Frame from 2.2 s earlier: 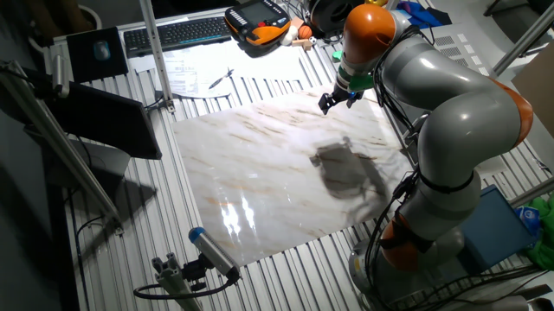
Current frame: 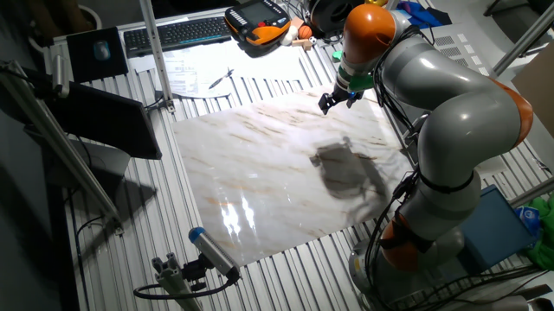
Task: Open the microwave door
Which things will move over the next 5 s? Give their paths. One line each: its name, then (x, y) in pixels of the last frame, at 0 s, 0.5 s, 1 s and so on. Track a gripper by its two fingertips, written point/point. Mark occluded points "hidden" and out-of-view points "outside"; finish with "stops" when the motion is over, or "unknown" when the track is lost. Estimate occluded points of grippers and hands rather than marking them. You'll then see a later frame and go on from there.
gripper: (326, 111)/(348, 106) (326, 111)/(348, 106) (326, 111)/(348, 106) (328, 112)/(345, 107) (333, 113)/(340, 109) (336, 111)/(337, 111) (337, 111)/(337, 111) (337, 111)/(337, 111) (336, 111)/(336, 111) (337, 111)/(337, 111) (342, 109)/(342, 109)

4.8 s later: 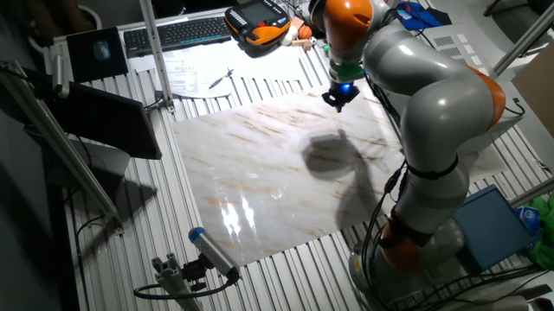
gripper: (338, 110)/(338, 110) (351, 108)/(351, 108) (365, 112)/(365, 112) (380, 113)/(380, 113) (383, 110)/(383, 110) (383, 110)/(383, 110) (387, 109)/(389, 108) (389, 113)/(394, 111) (393, 115)/(400, 112) (399, 119)/(405, 115) (401, 122)/(408, 119)

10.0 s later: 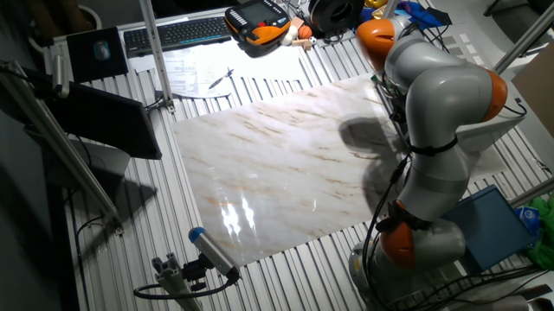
gripper: (408, 126)/(410, 124) (407, 127)/(409, 125) (407, 127)/(411, 124) (408, 126)/(410, 124) (407, 124)/(409, 123) (407, 122)/(407, 122) (406, 122)/(406, 122) (406, 123)/(406, 123) (400, 122)/(400, 122) stops

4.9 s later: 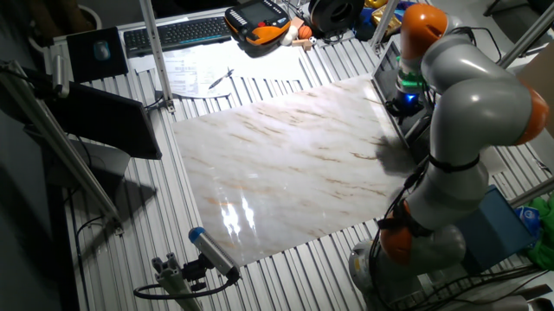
gripper: (398, 123)/(398, 123) (398, 122)/(398, 122) (400, 121)/(400, 121) (402, 121)/(402, 121) (401, 120)/(404, 121) (403, 117)/(408, 121) (408, 116)/(413, 121) (410, 115)/(415, 123) (413, 114)/(418, 124) stops

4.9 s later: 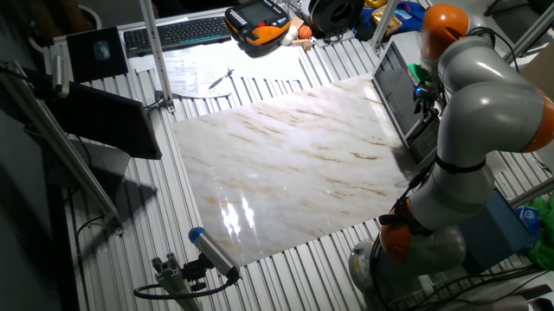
gripper: (415, 113)/(420, 123) (415, 116)/(419, 122) (415, 116)/(419, 122) (416, 115)/(420, 122) (416, 116)/(419, 122) (417, 117)/(418, 121) (415, 118)/(416, 121) (412, 118)/(414, 122) (408, 116)/(410, 119) (400, 113)/(401, 116) (394, 109)/(395, 116)

